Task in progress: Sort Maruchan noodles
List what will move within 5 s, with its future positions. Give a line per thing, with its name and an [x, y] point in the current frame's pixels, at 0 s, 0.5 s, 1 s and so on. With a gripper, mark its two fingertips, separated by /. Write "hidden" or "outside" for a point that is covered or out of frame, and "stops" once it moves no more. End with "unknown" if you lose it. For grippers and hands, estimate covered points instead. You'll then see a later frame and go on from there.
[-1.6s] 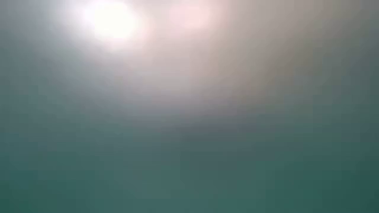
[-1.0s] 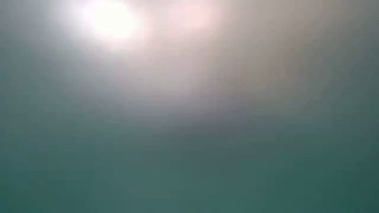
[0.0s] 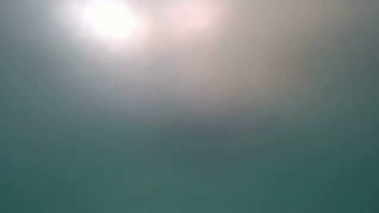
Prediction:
robot's left gripper: [103, 40]/[100, 23] [103, 40]/[100, 23] [103, 40]/[100, 23] [103, 40]/[100, 23] [103, 40]/[100, 23] [102, 42]/[100, 26] [102, 42]/[100, 26] [102, 42]/[100, 26] [103, 39]/[99, 21] [113, 34]/[113, 18] [133, 53]/[138, 41]
robot's right gripper: [278, 43]/[277, 49] [278, 43]/[277, 49] [278, 43]/[277, 49] [278, 43]/[277, 49] [278, 43]/[277, 49] [277, 47]/[278, 52] [277, 47]/[278, 52] [277, 47]/[278, 53] [277, 41]/[277, 48] [278, 27]/[278, 35] [268, 42]/[270, 48]

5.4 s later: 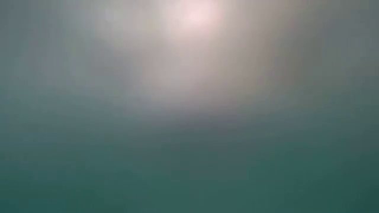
robot's left gripper: [147, 72]/[153, 61] [156, 97]/[163, 82] [164, 105]/[170, 89] [166, 109]/[171, 93] [172, 119]/[177, 105] [173, 126]/[178, 112] [176, 122]/[181, 109] [177, 119]/[182, 109] [179, 128]/[185, 120] [189, 133]/[194, 123] [189, 133]/[194, 123]
robot's right gripper: [264, 55]/[267, 61] [246, 50]/[250, 58] [234, 58]/[238, 67] [221, 63]/[227, 76] [205, 74]/[212, 86] [194, 71]/[200, 83] [189, 65]/[196, 75] [189, 75]/[198, 83] [199, 81]/[210, 87] [197, 79]/[207, 86] [190, 90]/[200, 98]

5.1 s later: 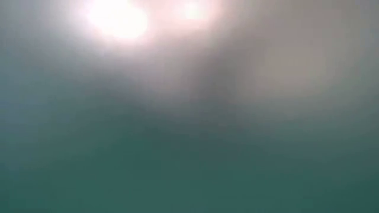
robot's left gripper: [189, 133]/[194, 123] [189, 132]/[194, 122] [187, 116]/[192, 104] [183, 130]/[190, 122] [183, 131]/[190, 123] [183, 130]/[191, 122] [184, 128]/[192, 120] [177, 122]/[183, 113] [172, 107]/[178, 95] [170, 89]/[176, 78] [169, 94]/[175, 84]
robot's right gripper: [190, 91]/[200, 98] [193, 92]/[197, 95] [195, 88]/[195, 88] [190, 83]/[192, 86] [193, 73]/[204, 84] [185, 87]/[200, 98] [187, 96]/[198, 103] [194, 95]/[198, 98] [200, 79]/[202, 81] [241, 35]/[241, 38] outside

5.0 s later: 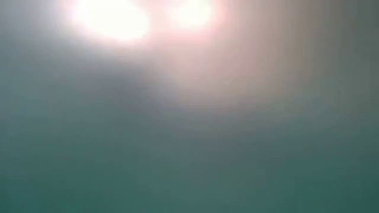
robot's left gripper: [169, 94]/[175, 84] [170, 93]/[175, 82] [170, 93]/[175, 82] [174, 88]/[179, 75] [175, 86]/[181, 74] [202, 98]/[208, 84] [220, 115]/[228, 102] [210, 127]/[220, 118] [202, 128]/[212, 122] [200, 129]/[210, 123] [200, 130]/[210, 124]
robot's right gripper: outside outside outside [356, 36]/[347, 38] [278, 39]/[278, 43] [255, 70]/[259, 75] [254, 73]/[258, 76] [249, 67]/[253, 72] [240, 63]/[245, 69] [240, 74]/[244, 77] [236, 68]/[244, 76]

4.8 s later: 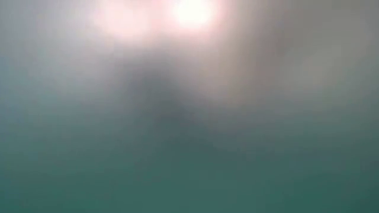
robot's left gripper: [200, 129]/[210, 123] [200, 130]/[209, 124] [200, 130]/[209, 125] [198, 129]/[208, 125] [198, 129]/[208, 125] [197, 118]/[206, 113] [198, 94]/[206, 86] [185, 93]/[192, 84] [192, 119]/[201, 110] [190, 124]/[199, 116] [187, 129]/[195, 121]
robot's right gripper: [237, 64]/[243, 69] [236, 75]/[245, 83] [229, 84]/[240, 92] [220, 90]/[230, 99] [220, 93]/[228, 100] [220, 85]/[226, 90] [223, 86]/[227, 90] [221, 78]/[223, 84] [215, 72]/[217, 78] [215, 73]/[218, 79] [214, 71]/[221, 83]

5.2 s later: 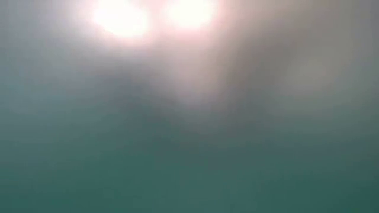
robot's left gripper: [186, 128]/[195, 121] [185, 129]/[194, 121] [188, 122]/[197, 114] [177, 103]/[184, 93] [154, 95]/[160, 86] [153, 92]/[160, 82] [159, 84]/[166, 75] [160, 83]/[166, 74] [160, 82]/[167, 72] [160, 89]/[167, 80] [186, 91]/[194, 84]
robot's right gripper: [213, 78]/[220, 89] [208, 91]/[216, 101] [210, 90]/[214, 97] [213, 86]/[216, 93] [210, 50]/[210, 60] [215, 9]/[213, 23] [224, 23]/[222, 37] [219, 18]/[216, 37] [204, 37]/[206, 43] [216, 63]/[220, 61] [210, 82]/[215, 82]

